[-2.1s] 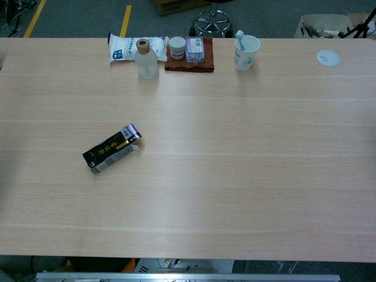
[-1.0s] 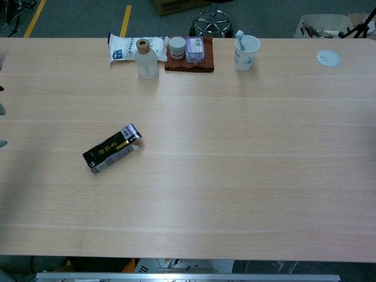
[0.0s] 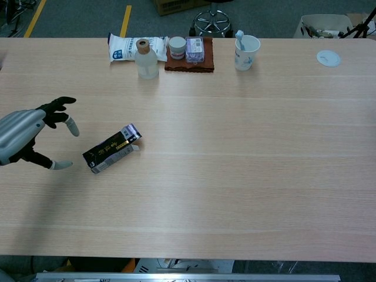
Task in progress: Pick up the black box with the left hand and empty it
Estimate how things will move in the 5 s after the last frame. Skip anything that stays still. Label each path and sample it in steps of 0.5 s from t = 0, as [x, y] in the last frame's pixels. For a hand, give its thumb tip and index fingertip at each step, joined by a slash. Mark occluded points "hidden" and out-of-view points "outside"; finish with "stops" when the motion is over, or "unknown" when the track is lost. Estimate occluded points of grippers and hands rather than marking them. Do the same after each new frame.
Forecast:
left robot hand: [72, 163]/[78, 135] [82, 169]/[93, 132] [95, 169]/[107, 125] [103, 169]/[115, 125] [104, 169]/[115, 126] [99, 165]/[108, 123] [92, 157]/[100, 116] [89, 159]/[99, 123] [91, 161]/[102, 126] [90, 164]/[102, 130] [91, 156]/[102, 132]

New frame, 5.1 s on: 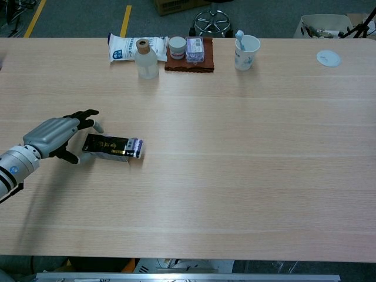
black cardboard box: [112, 147] [112, 147] [102, 141] [81, 128] [69, 118] [66, 115] [61, 113] [52, 110] [48, 112] [46, 113] [44, 114]
left robot hand: [91, 155]/[102, 132] [91, 155]/[101, 135] [79, 145]/[92, 126] [56, 127]/[73, 109] [43, 115]/[61, 97] [39, 113]/[58, 96] [33, 110]/[51, 93] [23, 107]/[40, 90] [18, 109]/[35, 91] [17, 110]/[33, 93] [16, 115]/[29, 96]

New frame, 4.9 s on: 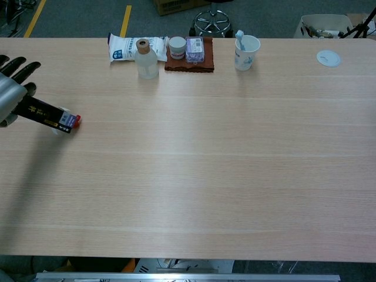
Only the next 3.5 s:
black cardboard box: [45, 114] [40, 113] [24, 104] [35, 125] [57, 138] [66, 149] stops
small black bottle with red cap: [62, 118] [63, 119] [70, 111] stops
left robot hand: [17, 115]/[30, 96] [10, 113]/[24, 94] [0, 104]/[6, 85] [11, 130]/[22, 110] [32, 147]/[42, 124] [37, 148]/[45, 120] [27, 120]/[30, 89] outside

